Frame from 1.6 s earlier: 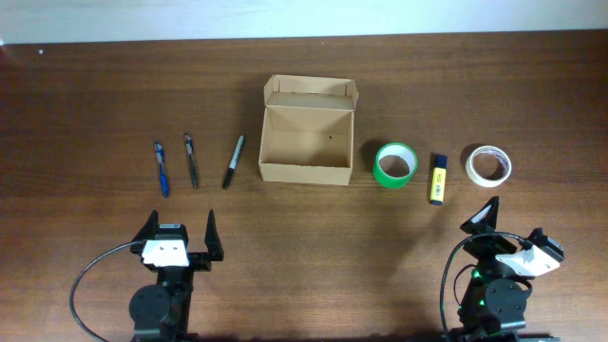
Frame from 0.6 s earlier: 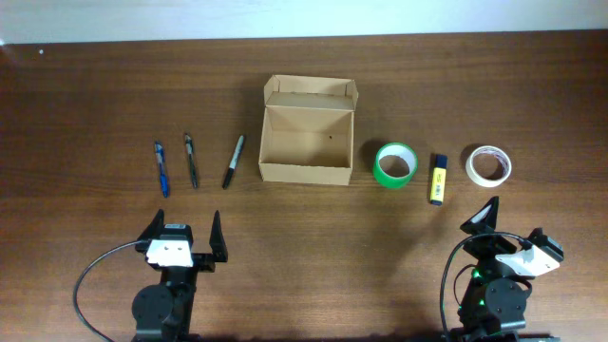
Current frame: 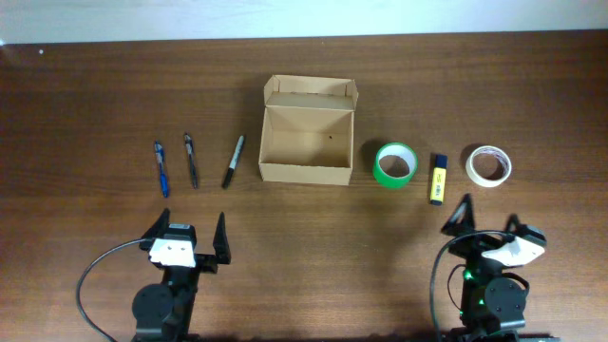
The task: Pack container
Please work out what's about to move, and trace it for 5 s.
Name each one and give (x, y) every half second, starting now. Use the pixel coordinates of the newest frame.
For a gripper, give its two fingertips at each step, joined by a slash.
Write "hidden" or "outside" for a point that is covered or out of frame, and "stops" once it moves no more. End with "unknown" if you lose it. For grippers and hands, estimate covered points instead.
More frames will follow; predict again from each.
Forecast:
robot's left gripper: (168, 211)/(219, 213) (185, 212)/(233, 221) (166, 160)/(222, 171) (180, 99)/(238, 114) (179, 78)/(237, 92) (154, 4)/(223, 25) (143, 26)/(213, 45) (110, 47)/(189, 65) (82, 70)/(170, 88) (85, 80)/(172, 98) (86, 80)/(172, 98)
robot's right gripper: (472, 196)/(514, 215) (423, 207)/(464, 206) (439, 217)/(492, 211) (447, 179)/(507, 175) (429, 133)/(485, 133) (461, 41)/(532, 30) (440, 69)/(494, 61) (402, 138)/(445, 136) (392, 139)/(432, 136) (400, 134)/(440, 137) (387, 158)/(425, 163)

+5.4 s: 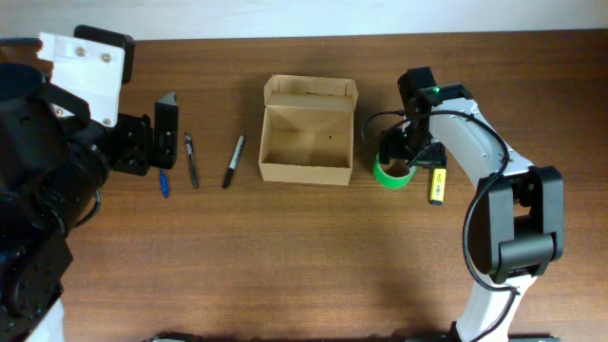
green tape roll: (394, 165) (394, 165) (392, 167) (387, 168) (383, 171) (355, 150) (328, 128) (298, 130) (293, 138) (292, 125) (295, 138)
robot's left gripper: (86, 80)/(172, 98) (86, 80)/(172, 98) (86, 80)/(172, 98) (86, 80)/(172, 98) (86, 80)/(172, 98) (86, 80)/(172, 98) (86, 82)/(172, 100) (69, 57)/(163, 75) outside/(64, 133) outside/(71, 140) outside/(71, 140)
robot's right gripper: (386, 162)/(422, 165) (386, 168)/(420, 171) (392, 173)/(413, 174) (399, 173)/(407, 173) (403, 173)/(403, 173) (426, 119)/(426, 119) (346, 119)/(346, 119) (316, 124)/(316, 124) (309, 132)/(310, 131) (307, 117)/(308, 117) (310, 133)/(310, 133)

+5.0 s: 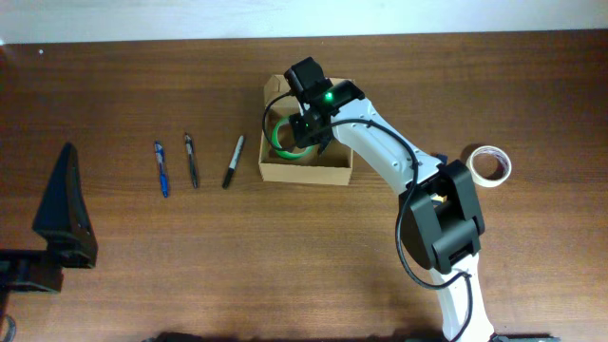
white tape roll: (488, 166) (488, 166) (488, 166) (488, 166) (488, 166) (488, 166) (488, 166) (488, 166) (487, 166) (486, 165) (484, 150)
robot's left gripper: outside/(71, 140) outside/(71, 140) outside/(72, 141) outside/(72, 141) outside/(75, 144) outside/(77, 145) outside/(77, 148) outside/(59, 148) outside/(51, 143) outside/(44, 137) outside/(45, 135)
robot's right gripper: (310, 133)/(310, 133) (308, 133)/(309, 133) (306, 141)/(313, 139) (297, 140)/(329, 131) (365, 75)/(410, 74) (505, 109)/(548, 125) (503, 168)/(544, 182) (491, 159)/(529, 167) (482, 164)/(514, 167) (491, 168)/(507, 170) (500, 168)/(500, 168)

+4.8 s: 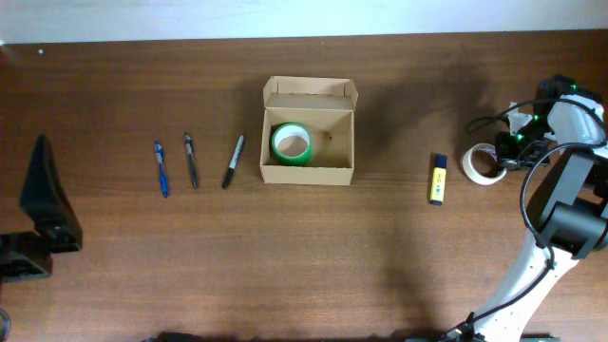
white tape roll: (485, 164) (484, 128) (454, 97) (347, 121) (306, 135) (288, 138) (277, 144) (281, 140) (285, 136) stops
robot's left gripper: outside/(45, 135) outside/(45, 135) outside/(43, 133) outside/(55, 145) outside/(60, 152) stops
robot's right gripper: (499, 168)/(500, 169) (499, 167)/(500, 167) (479, 83)/(480, 83) (336, 120)/(336, 120) (323, 134)/(324, 134) (302, 120)/(302, 120) (292, 143)/(292, 143) (307, 136)/(307, 136) (314, 131)/(314, 130) (302, 126)/(302, 126) (291, 138)/(317, 124)

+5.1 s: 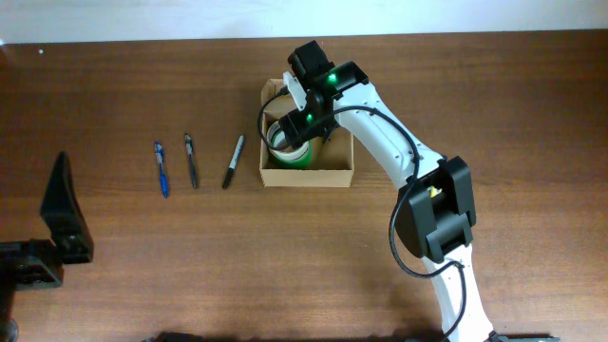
robot's left gripper: outside/(65, 151) outside/(66, 151) outside/(77, 149) outside/(87, 147) stops
robot's right gripper: (289, 141)/(321, 124) (314, 100)/(359, 79) (413, 72)/(464, 76) (420, 145)/(466, 152) (412, 188)/(456, 196) (426, 210)/(474, 215) (422, 173)/(469, 173) (415, 195)/(458, 195) (413, 176)/(455, 183) (434, 189)/(474, 196) (421, 191)/(460, 195)

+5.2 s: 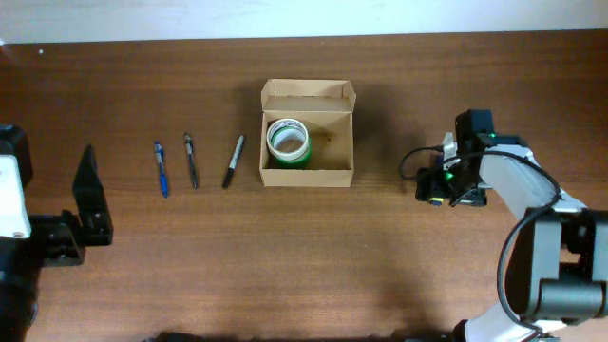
robot's right gripper: (419, 196)/(456, 199) (420, 191)/(455, 194) (423, 186)/(455, 190) (422, 191)/(454, 195) (422, 192)/(454, 198) (423, 190)/(455, 196) (425, 182)/(454, 187) (428, 185)/(452, 188) (431, 188)/(449, 190) (436, 189)/(444, 190) (438, 189)/(443, 190)

